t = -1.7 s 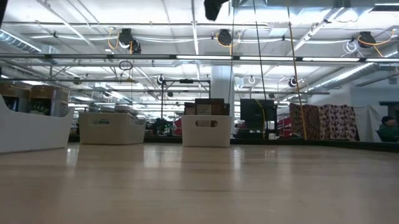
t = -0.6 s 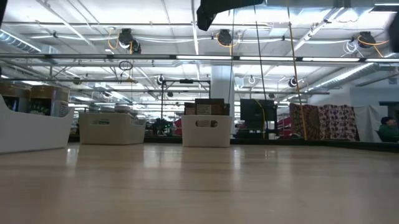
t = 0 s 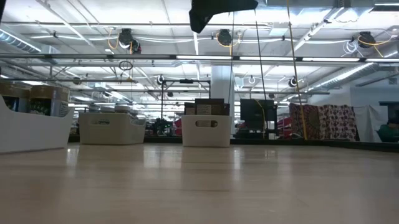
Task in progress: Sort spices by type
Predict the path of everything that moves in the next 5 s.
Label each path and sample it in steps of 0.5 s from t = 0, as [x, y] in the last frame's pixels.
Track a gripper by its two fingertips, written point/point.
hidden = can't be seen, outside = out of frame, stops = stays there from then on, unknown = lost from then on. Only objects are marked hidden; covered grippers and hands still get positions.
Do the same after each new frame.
glass spice jar with brown lid: hidden hidden hidden [263, 111] [218, 113] [218, 113] [218, 113] [217, 113] [217, 113] [213, 106] [199, 88]
robot's left gripper: [257, 6]/outside [254, 10]/outside [249, 13]/outside [231, 37]/[235, 7] [226, 47]/[229, 24] [235, 48]/[233, 32] [240, 62]/[237, 45] [233, 86]/[229, 71] [224, 94]/[219, 83] [222, 95]/[221, 86] [208, 78]/[218, 62]
robot's right gripper: outside outside outside [270, 91]/[270, 91] [260, 83]/[260, 83] [296, 80]/[296, 80] [301, 88]/[301, 88] [305, 93]/[305, 93] [301, 94]/[301, 94] stops

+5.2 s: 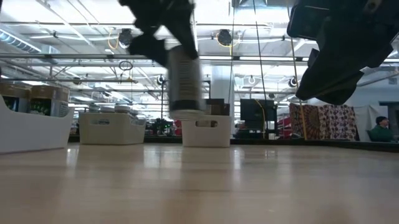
glass spice jar with brown lid: [185, 83] [115, 69] [45, 55] [29, 63] [23, 79] [20, 90] [23, 104] [23, 112] stops
robot's left gripper: [182, 73]/[199, 58] [100, 59]/[123, 51] [28, 42]/[59, 38] [13, 55]/[44, 54] [17, 62]/[47, 63] [5, 70]/[36, 75] [11, 72]/[44, 78] [15, 68]/[46, 73] [87, 40]/[109, 24] outside outside
robot's right gripper: [301, 96]/[301, 96] [284, 100]/[284, 100] [267, 103]/[267, 103] [262, 102]/[262, 102] [263, 102]/[263, 102] [265, 101]/[265, 101] [265, 101]/[265, 101] [265, 101]/[265, 101] [255, 88]/[255, 88] [228, 27]/[228, 27] outside

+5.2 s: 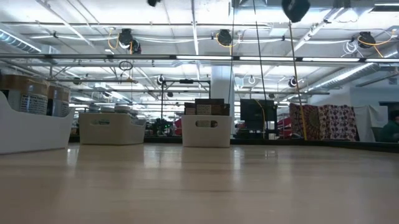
robot's left gripper: outside [147, 8]/outside [123, 38]/[120, 9] [112, 57]/[106, 26] [107, 55]/[98, 25] [106, 72]/[99, 45] stops
robot's right gripper: outside outside [288, 29]/[288, 29] [296, 58]/[296, 58] [306, 76]/[306, 76] [310, 89]/[310, 89] stops

